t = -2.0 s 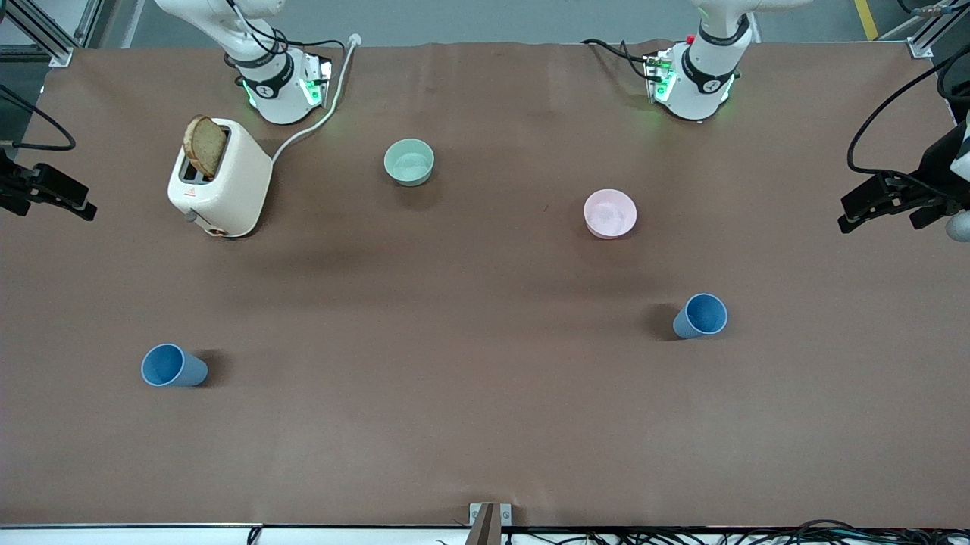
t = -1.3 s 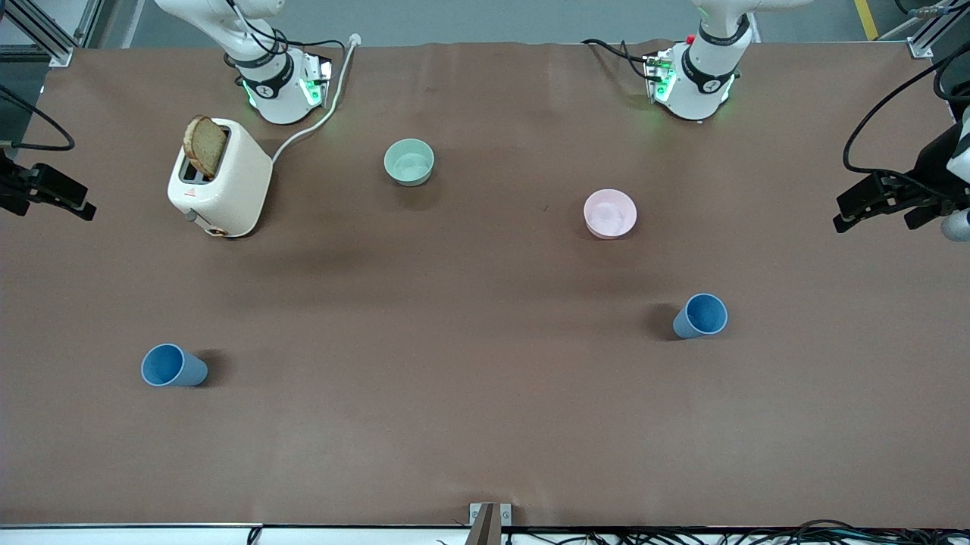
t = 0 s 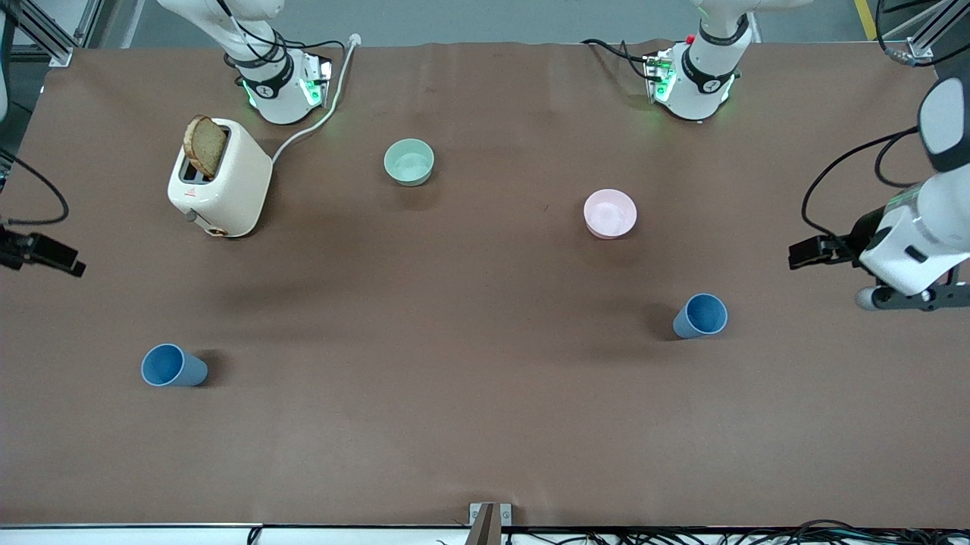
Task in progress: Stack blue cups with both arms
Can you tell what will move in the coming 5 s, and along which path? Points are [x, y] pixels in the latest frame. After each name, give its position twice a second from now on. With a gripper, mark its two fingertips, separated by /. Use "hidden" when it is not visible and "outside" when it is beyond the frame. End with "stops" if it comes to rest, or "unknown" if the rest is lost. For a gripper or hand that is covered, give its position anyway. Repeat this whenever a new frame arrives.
blue cup: [173, 366] [173, 366] [173, 366] [173, 366] [159, 358] [141, 347] [136, 290] [131, 233] [132, 224] stops
blue cup: [700, 316] [700, 316] [700, 316] [700, 316] [702, 320] [703, 324] hidden hidden hidden hidden [480, 265]
robot's left gripper: [793, 265]/[850, 263] [743, 298]/[791, 297] [714, 312]/[758, 312] [707, 317]/[749, 317] [712, 317]/[733, 317] [723, 323]/[725, 323] [676, 316]/[679, 317] [558, 290]/[561, 292] [506, 280]/[508, 281] [494, 269]/[497, 272] [479, 259]/[507, 281]
robot's right gripper: [22, 266]/[80, 272] [59, 329]/[107, 332] [116, 356]/[155, 360] [133, 359]/[160, 363] [151, 363]/[153, 363] [113, 346]/[116, 346] [72, 251]/[75, 251] [93, 219]/[96, 219] [100, 221]/[103, 221] [91, 218]/[95, 218] [94, 215]/[97, 215]

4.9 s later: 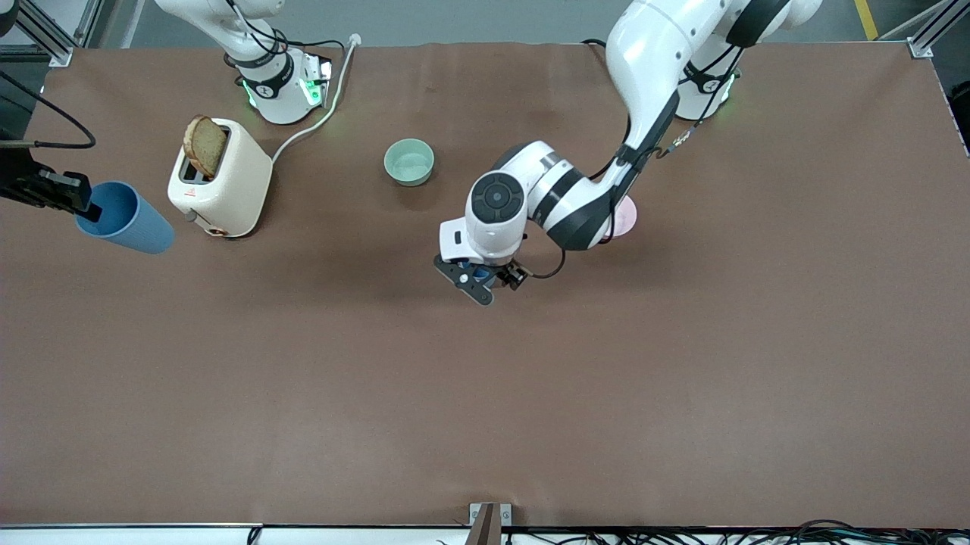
blue cup: [124, 218] [154, 222] [336, 243] [448, 247] [481, 246] [483, 250] [484, 254] stops
robot's left gripper: [479, 261]/[504, 281] [545, 271]/[593, 295] [686, 313]/[742, 324] [799, 319]/[859, 320] [873, 269]/[939, 264] [869, 245]/[935, 241] [850, 230]/[914, 226] stops
robot's right gripper: [94, 215]/[97, 215] [118, 220]/[121, 220] [318, 238]/[321, 238] [422, 244]/[425, 245] [457, 240]/[460, 241] [464, 245]/[467, 245] [457, 247]/[471, 248] [365, 250]/[407, 258] [178, 260]/[226, 276] [63, 238]/[116, 249] [41, 167]/[100, 172]

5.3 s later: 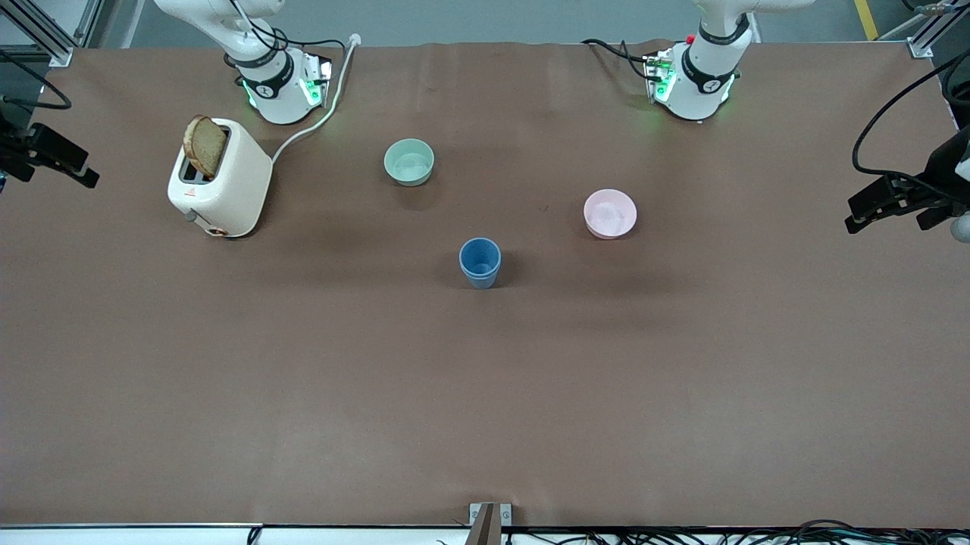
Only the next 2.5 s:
robot's right gripper: [34, 176]/[95, 182] [24, 194]/[87, 199] [33, 190]/[96, 192] [25, 191]/[89, 190] stops

